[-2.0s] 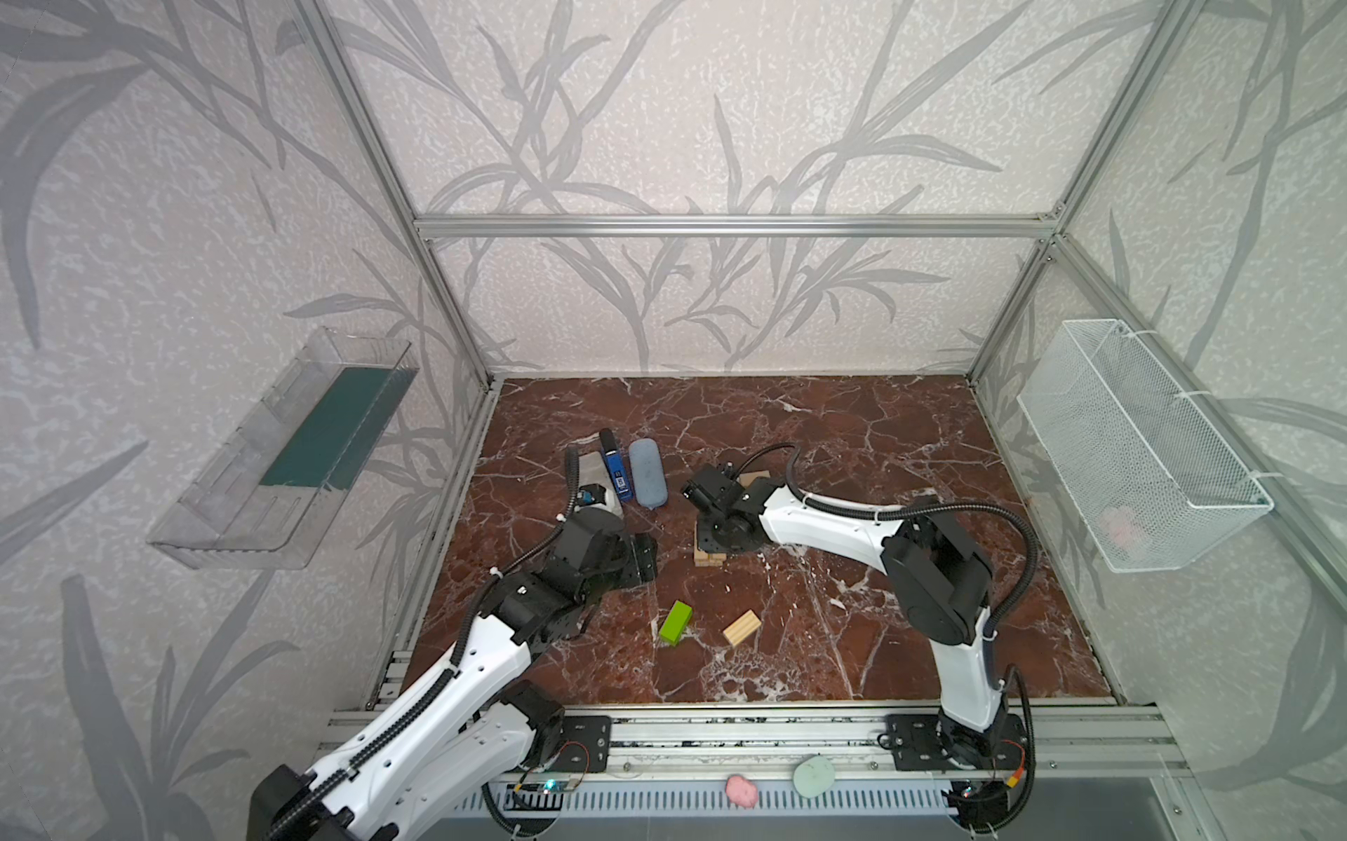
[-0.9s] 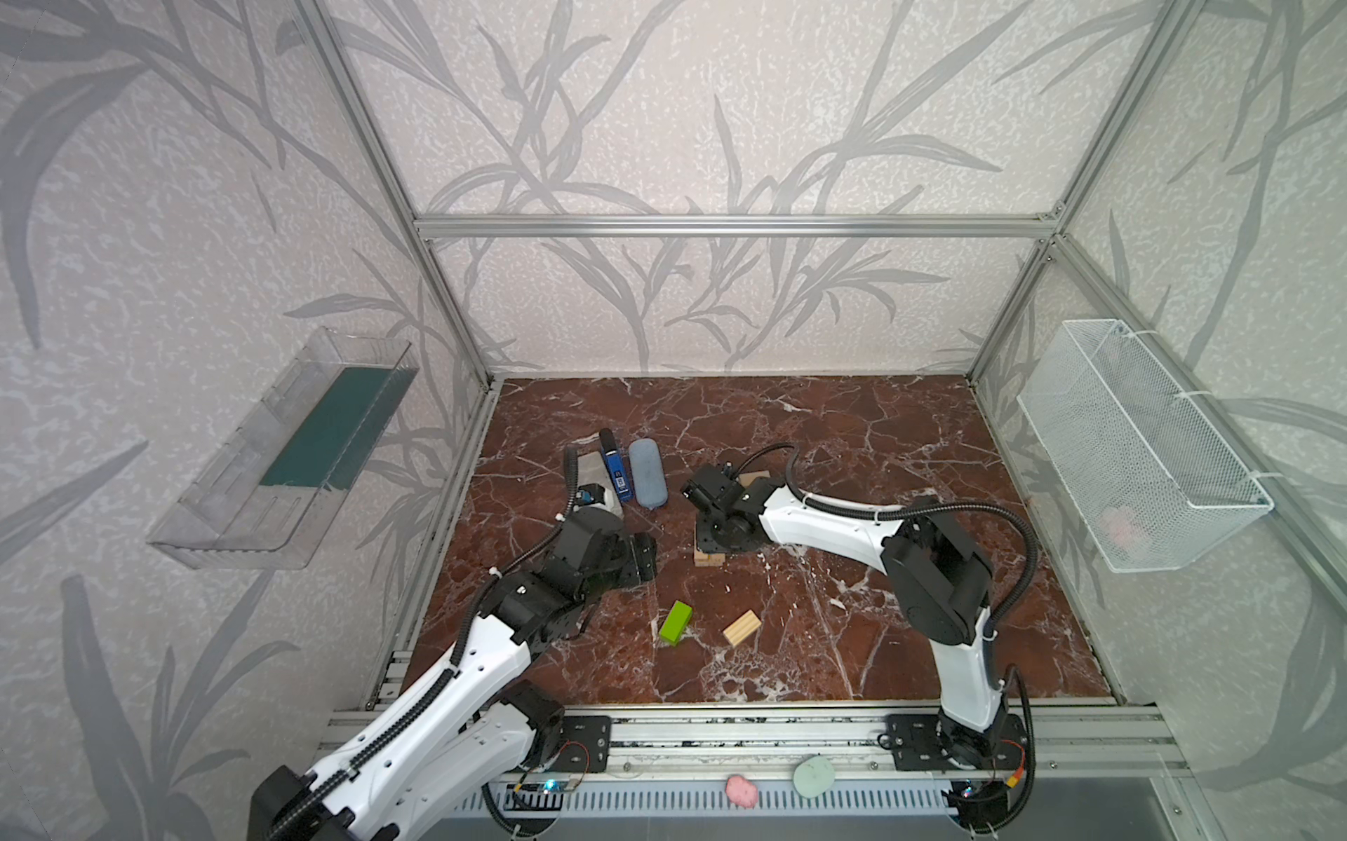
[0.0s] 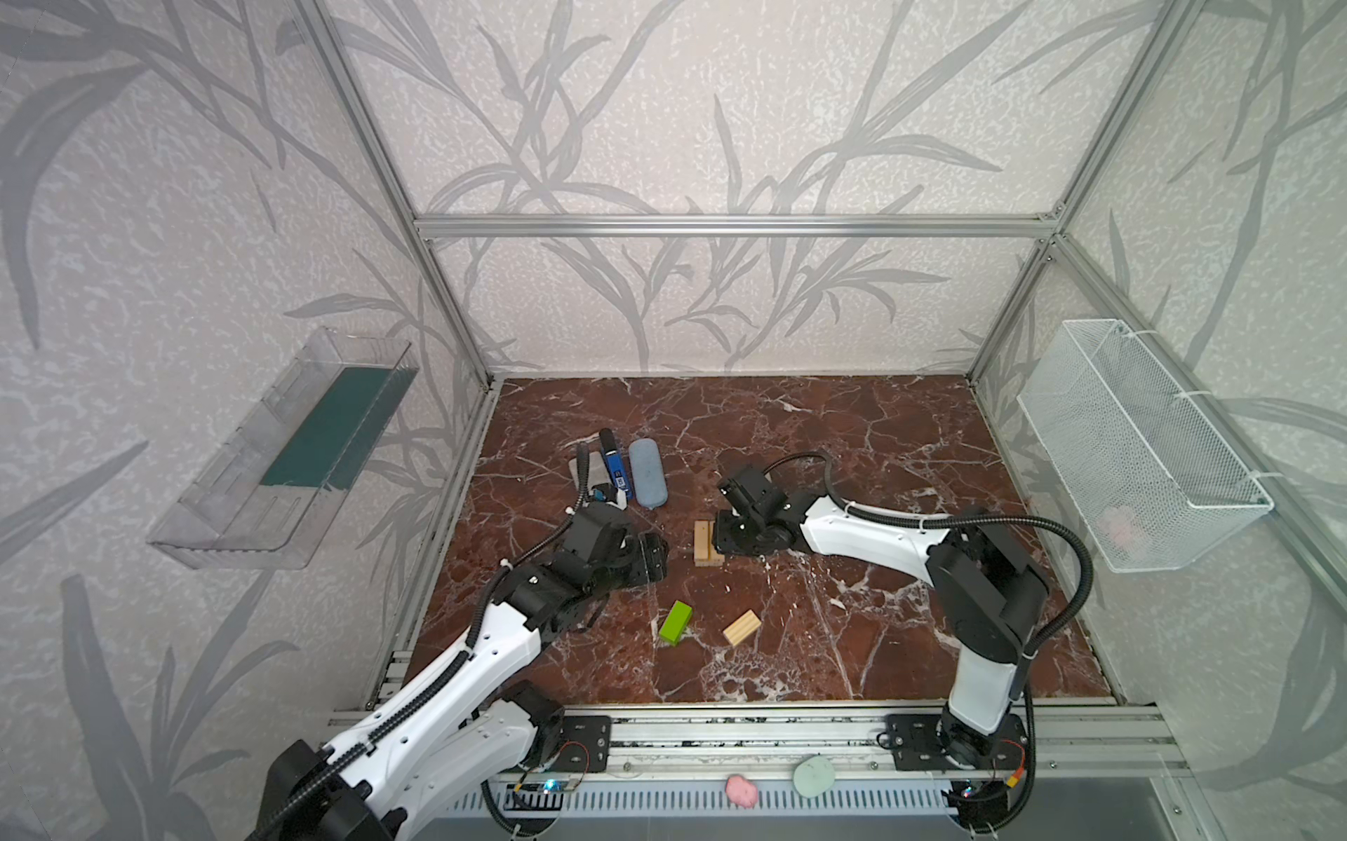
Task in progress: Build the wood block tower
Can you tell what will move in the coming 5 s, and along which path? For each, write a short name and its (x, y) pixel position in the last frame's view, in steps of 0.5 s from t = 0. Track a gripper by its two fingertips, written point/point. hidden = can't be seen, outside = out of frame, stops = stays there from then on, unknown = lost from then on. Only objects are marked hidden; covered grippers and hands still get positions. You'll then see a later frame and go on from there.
robot's left gripper: (623, 554)/(665, 547) (624, 556)/(667, 548) (625, 557)/(667, 549) (625, 557)/(667, 549) (625, 557)/(668, 550) (628, 561)/(670, 555) (666, 590)/(710, 596) (709, 620)/(751, 638) (729, 622)/(764, 639) (731, 622)/(756, 633) (732, 626)/(752, 633)
robot's right gripper: (712, 539)/(727, 541) (713, 536)/(727, 539) (714, 541)/(726, 543) (710, 539)/(722, 542) (710, 539)/(723, 541) (733, 528)/(753, 530) (778, 574)/(810, 572) (810, 606)/(849, 606) (820, 616)/(861, 621) stops

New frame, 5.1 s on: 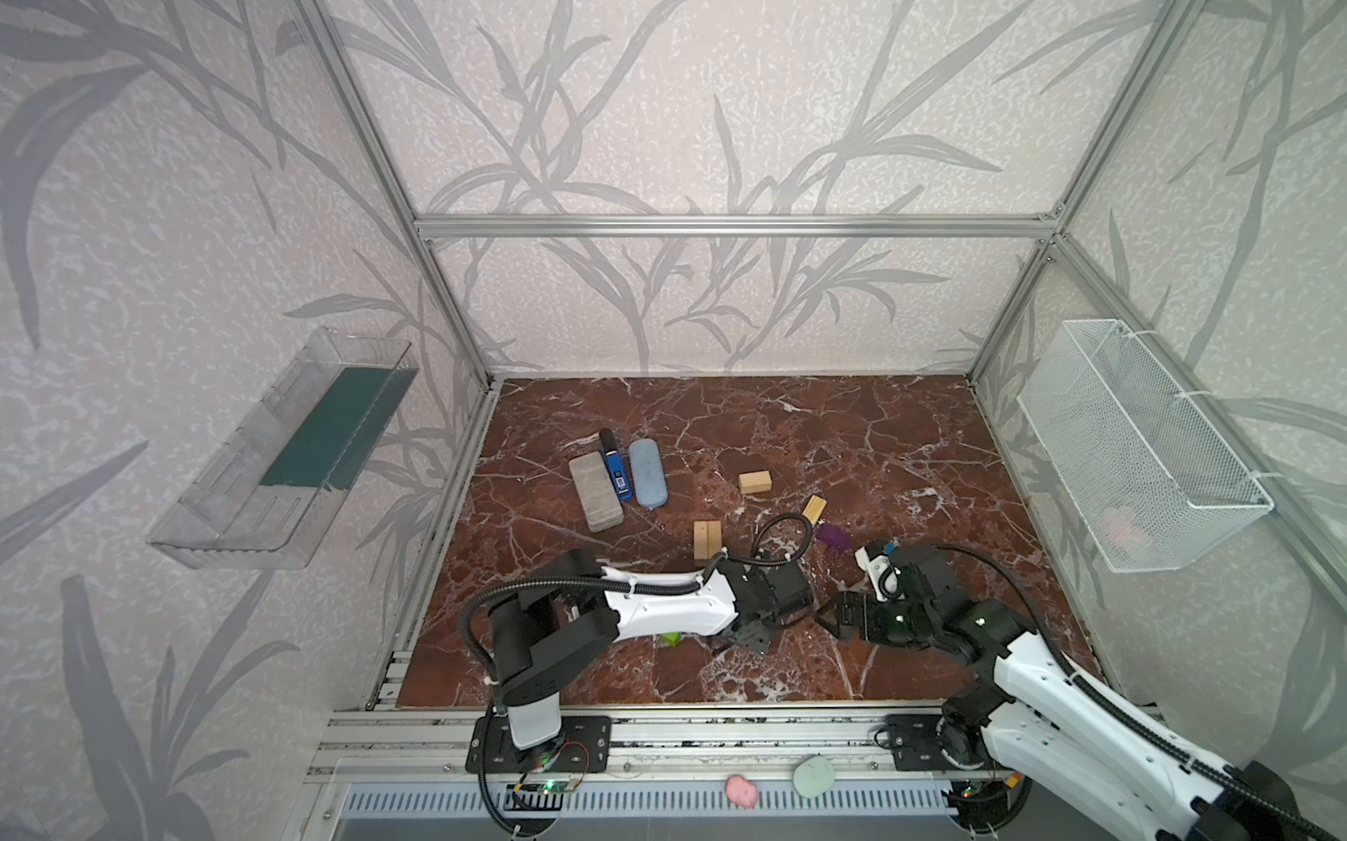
robot's left gripper: (732, 626)/(749, 632) (730, 625)/(742, 629) (708, 580)/(720, 582) (701, 541)/(713, 540) stops
robot's right gripper: (816, 617)/(858, 624) (811, 608)/(853, 611) (781, 577)/(820, 570) (761, 572)/(795, 551) (762, 561)/(797, 538) (766, 558)/(802, 535) stops

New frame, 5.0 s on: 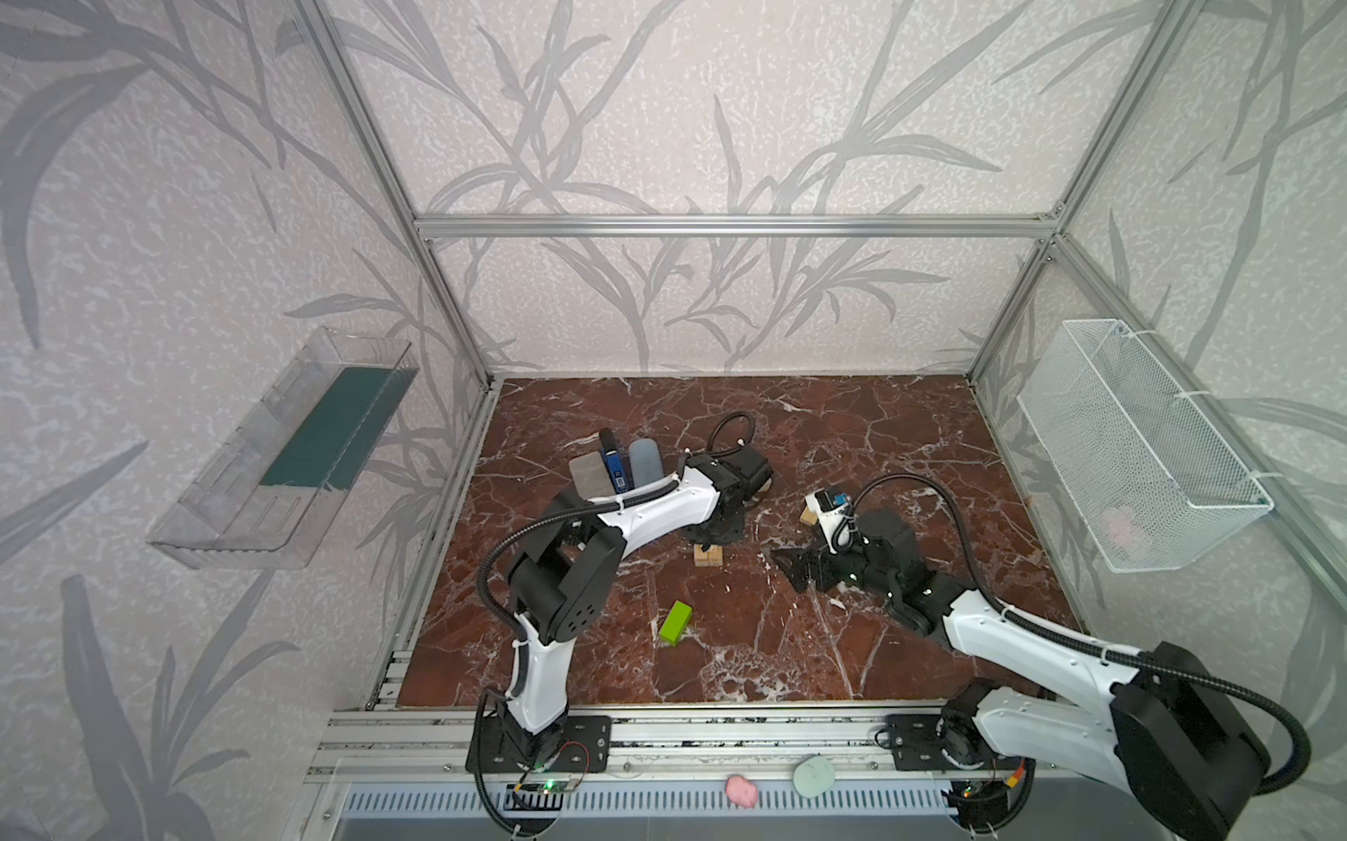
robot's left gripper: (705, 534)/(716, 535) (703, 535)/(718, 535) (700, 536)/(717, 536) (700, 537)/(720, 536) (698, 535)/(718, 534) (699, 538)/(714, 537) (697, 538)/(717, 537) (693, 528)/(718, 527) (663, 593)/(699, 596) (665, 615)/(700, 621) (668, 620)/(693, 623)
robot's right gripper: (772, 554)/(809, 532) (772, 554)/(810, 532) (772, 553)/(810, 530) (775, 551)/(814, 528) (776, 552)/(815, 529) (776, 552)/(815, 529) (776, 553)/(815, 529) (776, 556)/(815, 535) (758, 607)/(792, 578) stops

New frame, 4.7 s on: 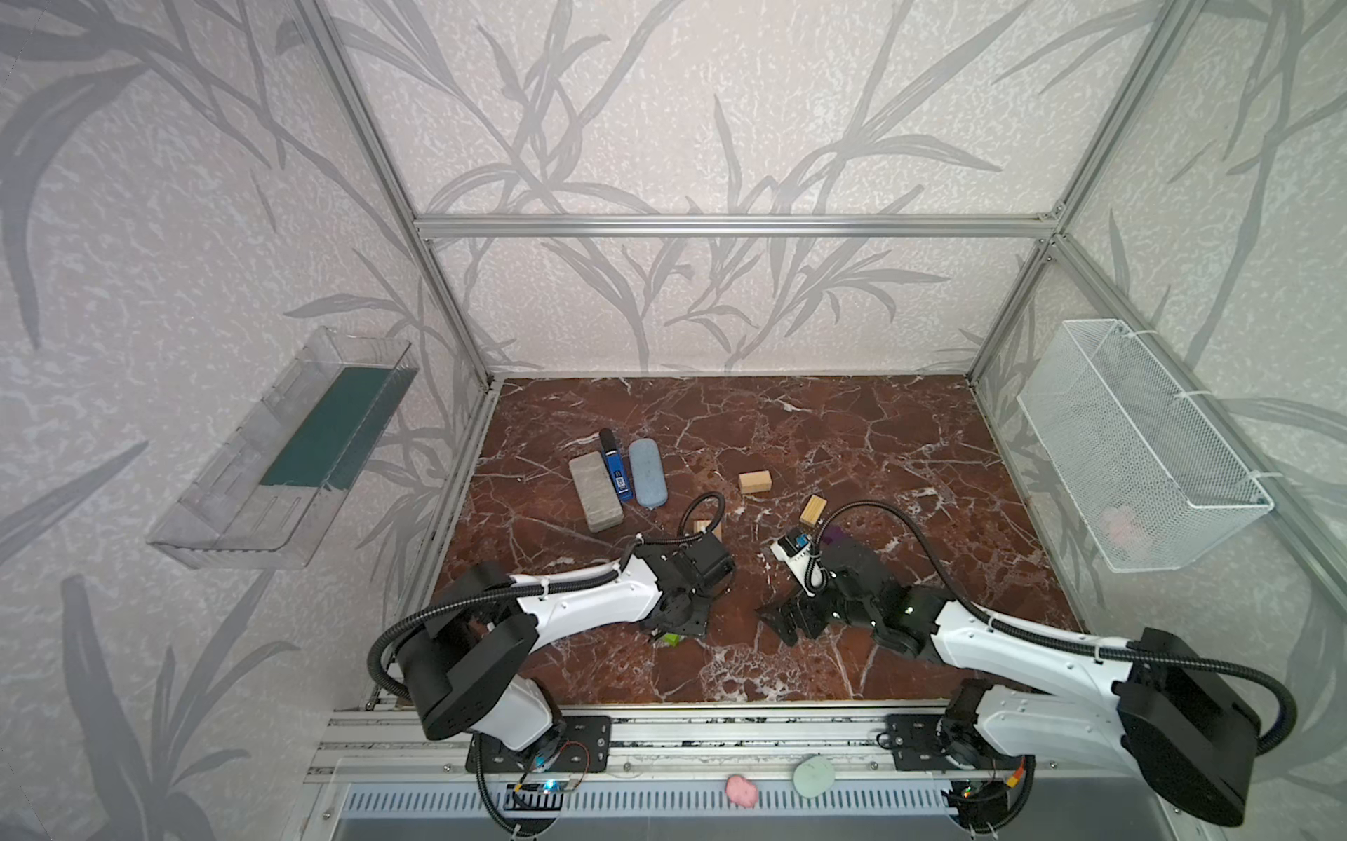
green block: (676, 622) (676, 622) (678, 624) hidden hidden (706, 539) stops
robot's left gripper: (666, 618)/(697, 623) (667, 622)/(690, 625) (672, 620)/(685, 622) (671, 594)/(685, 595) (677, 538)/(691, 539) (701, 524)/(714, 525) stops
robot's right gripper: (756, 614)/(790, 580) (758, 611)/(793, 577) (759, 608)/(795, 574) (763, 593)/(801, 565) (769, 561)/(806, 542) (763, 560)/(796, 538) stops

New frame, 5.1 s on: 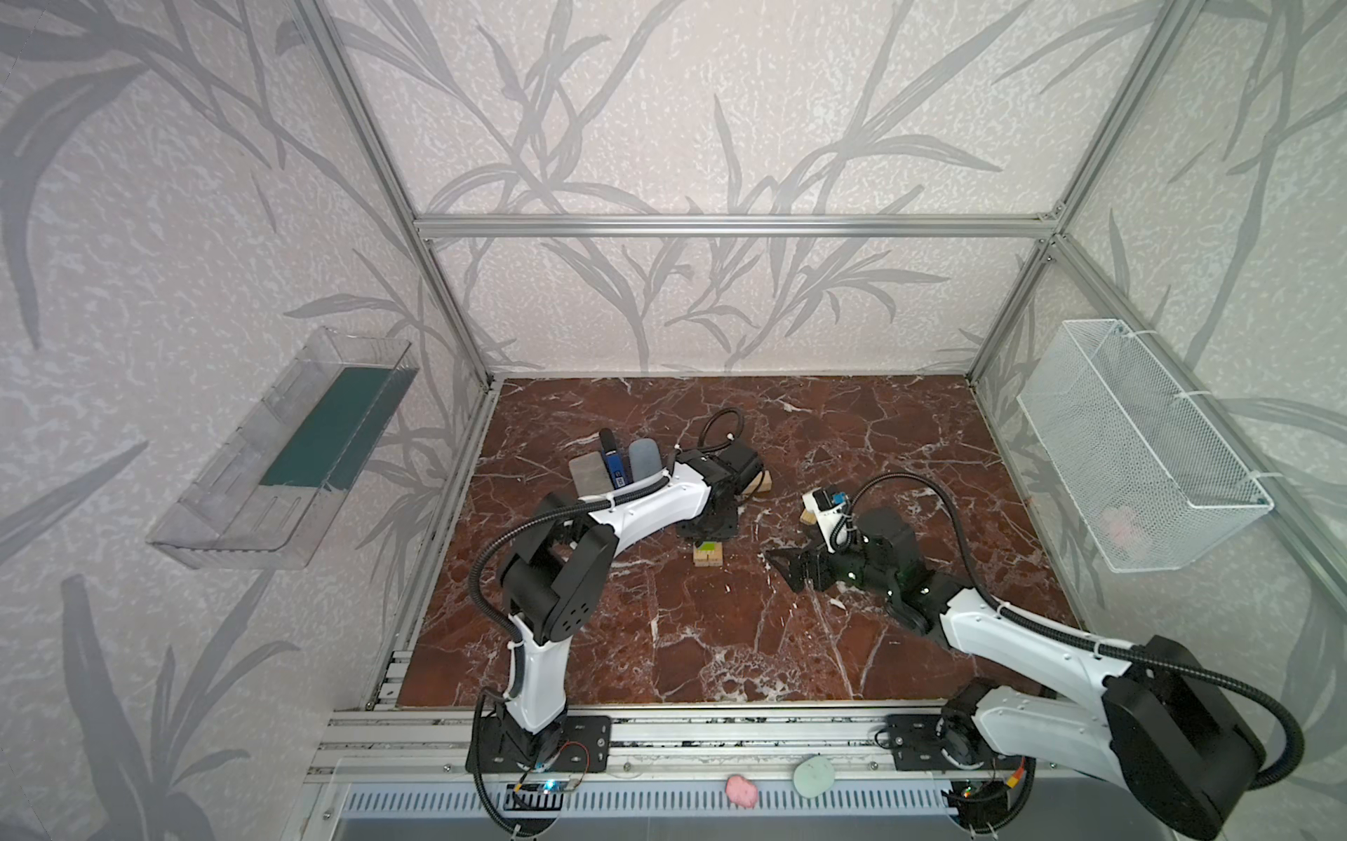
robot's left gripper: (697, 533)/(714, 532) (701, 533)/(715, 533) (702, 534)/(716, 534) (704, 535)/(717, 534) (705, 534)/(718, 534) (700, 533)/(722, 533) (702, 529)/(720, 529) (704, 527)/(719, 526) (701, 527)/(721, 526) (697, 505)/(728, 503) (650, 513)/(693, 512)
robot's right gripper: (768, 554)/(803, 532) (768, 554)/(803, 532) (768, 554)/(803, 532) (768, 554)/(803, 531) (768, 554)/(803, 531) (768, 554)/(803, 531) (768, 554)/(803, 531) (768, 553)/(804, 530) (768, 553)/(804, 530) (779, 549)/(820, 533) (757, 505)/(801, 491)

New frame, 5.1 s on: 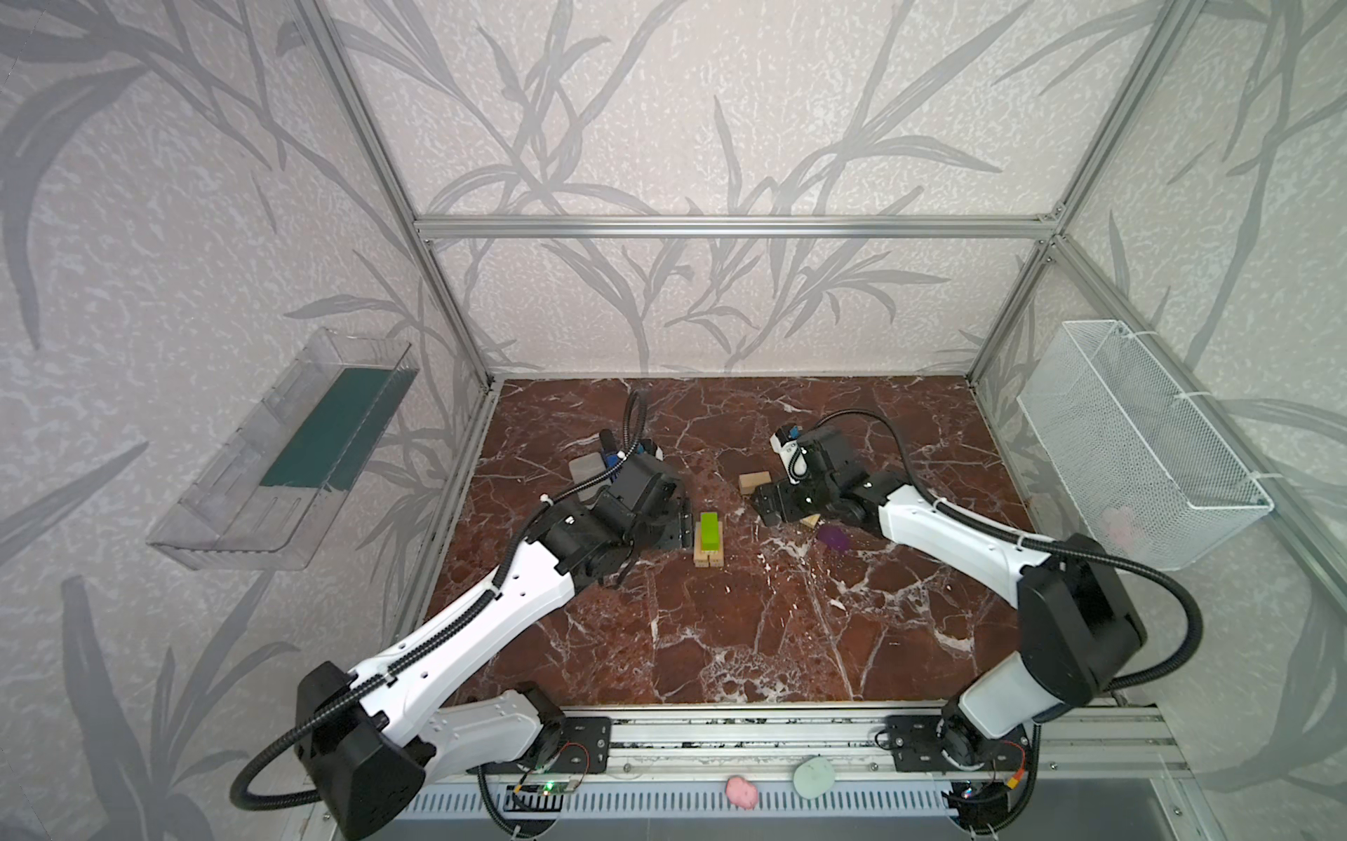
robot's left gripper: (645, 515)/(689, 514) (621, 521)/(677, 520) (623, 518)/(680, 516) (624, 519)/(681, 517) (622, 516)/(679, 512) (621, 516)/(677, 510) (622, 522)/(678, 515) (617, 533)/(672, 525) (604, 545)/(658, 535) (585, 549)/(640, 535) (583, 549)/(637, 533)
robot's right gripper: (751, 500)/(795, 486) (717, 474)/(753, 463) (725, 485)/(756, 474) (739, 497)/(766, 485) (741, 490)/(761, 479) (749, 491)/(761, 484) (762, 499)/(776, 495) (767, 499)/(784, 498) (743, 514)/(762, 513) (709, 521)/(727, 520) (698, 527)/(716, 525)

